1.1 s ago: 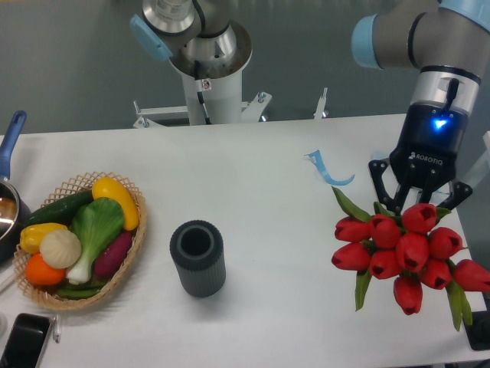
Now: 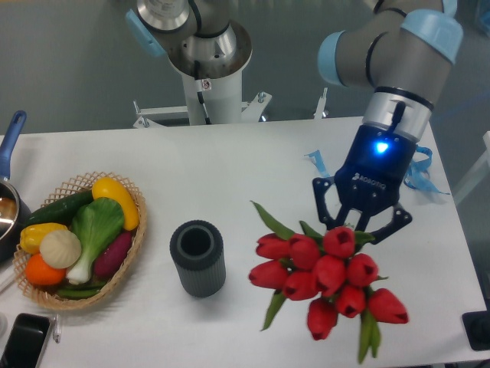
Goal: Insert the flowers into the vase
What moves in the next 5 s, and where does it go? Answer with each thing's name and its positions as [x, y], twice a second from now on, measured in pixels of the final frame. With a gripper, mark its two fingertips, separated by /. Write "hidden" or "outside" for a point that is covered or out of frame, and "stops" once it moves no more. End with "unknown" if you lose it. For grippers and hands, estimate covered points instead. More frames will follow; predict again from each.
red tulip bouquet: [324, 274] [277, 230] [248, 170] [225, 143] [202, 144] [183, 155] [179, 176] [179, 195] [180, 212] [183, 223] [185, 226]
gripper: [339, 267]/[323, 260] [287, 257]/[274, 247] [254, 203]/[243, 192] [237, 189]/[226, 178] [199, 193]/[189, 181] [191, 205]/[183, 193] [186, 217]/[177, 205] [190, 230]/[181, 219] [193, 241]/[185, 229] [194, 247]/[186, 235] [198, 252]/[184, 233]

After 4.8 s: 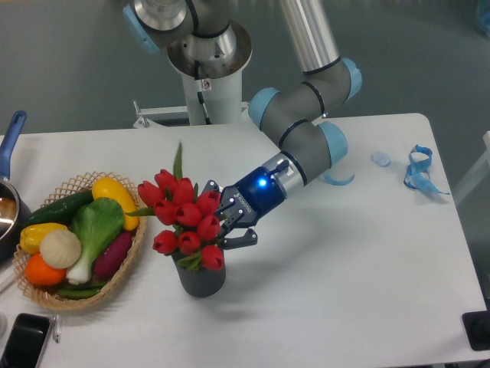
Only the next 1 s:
red tulip bouquet: [187, 226] [181, 227] [175, 228]
gripper: [196, 250]/[185, 235] [200, 253]/[182, 228] [224, 251]/[194, 216]

